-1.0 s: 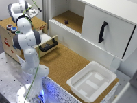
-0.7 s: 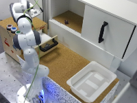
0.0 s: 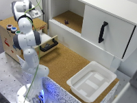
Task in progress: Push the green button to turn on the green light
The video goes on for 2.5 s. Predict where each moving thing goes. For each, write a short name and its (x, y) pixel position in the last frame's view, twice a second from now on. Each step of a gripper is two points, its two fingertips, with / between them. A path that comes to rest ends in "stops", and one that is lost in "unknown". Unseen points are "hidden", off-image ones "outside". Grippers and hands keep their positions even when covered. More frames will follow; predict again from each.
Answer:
gripper: (32, 19)/(25, 22) (28, 22)/(21, 24) (22, 23)/(15, 26) (19, 25)/(15, 27) (18, 27)/(18, 28) (19, 28)/(19, 28)

